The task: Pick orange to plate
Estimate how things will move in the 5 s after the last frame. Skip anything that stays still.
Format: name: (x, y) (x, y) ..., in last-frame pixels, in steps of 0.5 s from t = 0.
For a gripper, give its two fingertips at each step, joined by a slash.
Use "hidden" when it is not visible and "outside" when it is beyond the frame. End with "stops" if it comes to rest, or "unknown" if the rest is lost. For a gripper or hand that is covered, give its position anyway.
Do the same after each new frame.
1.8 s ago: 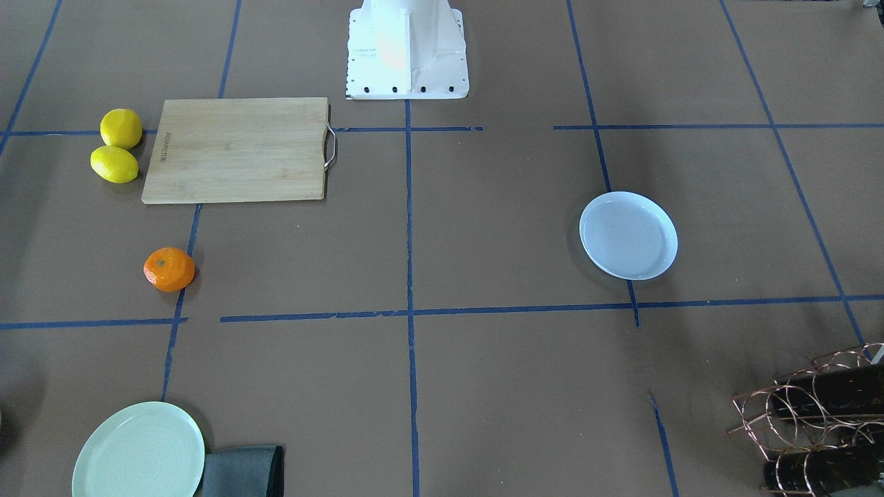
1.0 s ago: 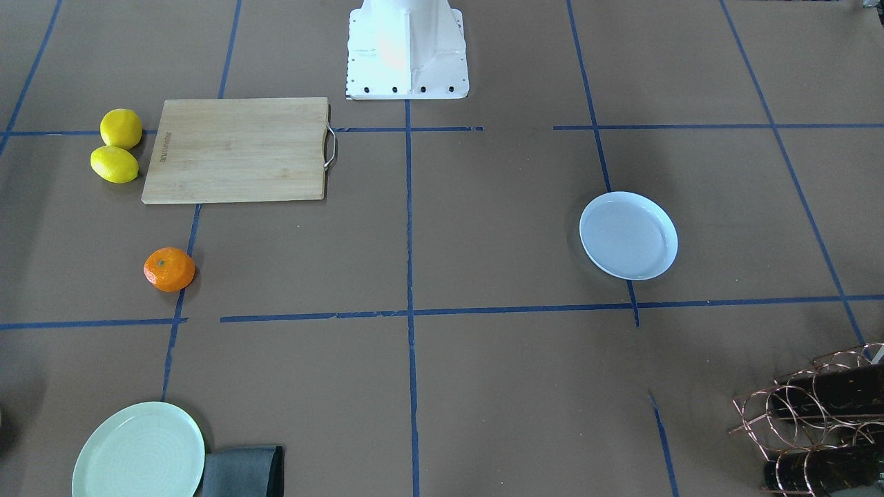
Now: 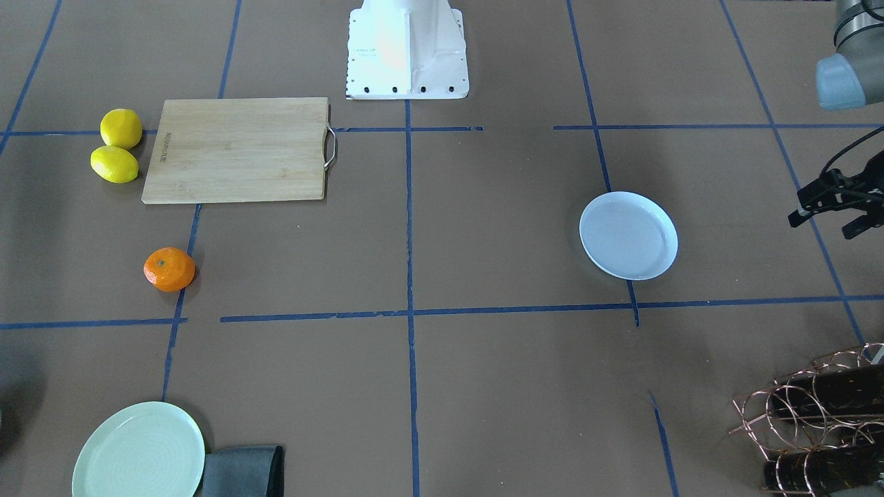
pale blue plate: (628, 235) (628, 235) (628, 235) (628, 235) (628, 235) (627, 233) (625, 230) (607, 242) (585, 260) (511, 256) (421, 245)
robot's left gripper: (840, 235)/(790, 224) (745, 241)/(699, 238) (707, 237)/(664, 237) (696, 234)/(653, 234) (690, 236)/(652, 235) (680, 237)/(658, 237) (668, 235)/(666, 235) (699, 225)/(697, 225) (666, 255)/(665, 255) (517, 245)/(516, 246) (455, 237)/(454, 237)

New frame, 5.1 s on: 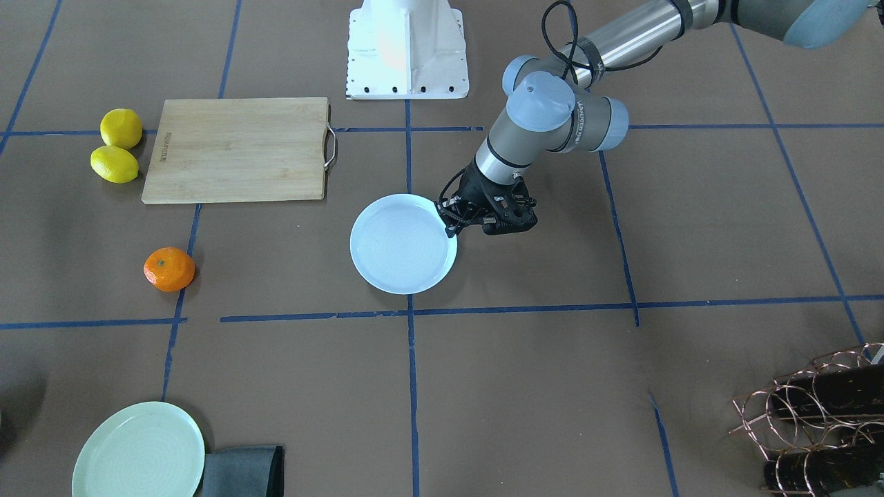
orange: (168, 269) (168, 269) (168, 269) (168, 269) (168, 269) (171, 269) (185, 270) (198, 271) (215, 271) (279, 260) (342, 248)
robot's left gripper: (450, 234)/(449, 234) (452, 229)/(439, 230) (492, 235)/(450, 237) (553, 229)/(503, 227) (603, 229)/(547, 227) (609, 230)/(553, 228) (610, 230)/(554, 228) (611, 229)/(555, 228) (634, 235)/(575, 230) (704, 238)/(641, 228) (772, 242)/(705, 230)
robot's right gripper: outside outside (53, 260)/outside (147, 264)/(89, 270) (182, 263)/(128, 269) (195, 264)/(142, 270) (200, 270)/(148, 276) (199, 272)/(157, 278) (238, 272)/(194, 281) (309, 258)/(265, 265) (393, 243)/(353, 248)

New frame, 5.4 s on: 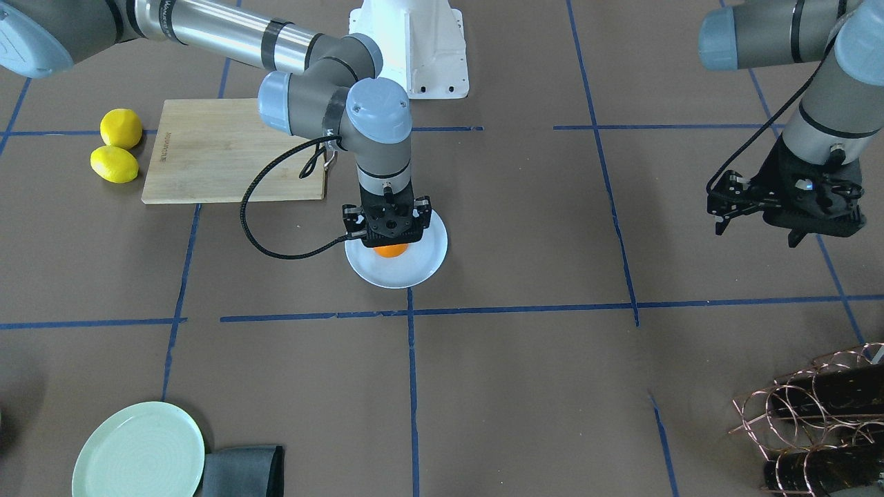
robot's left gripper: (788, 243)/(720, 231) (791, 244)/(723, 232) (858, 245)/(785, 231) outside/(866, 199) outside outside outside outside outside outside outside
robot's right gripper: (409, 240)/(371, 244) (423, 240)/(374, 246) (373, 236)/(316, 242) (210, 254)/(144, 267) (20, 261)/outside outside outside outside stops

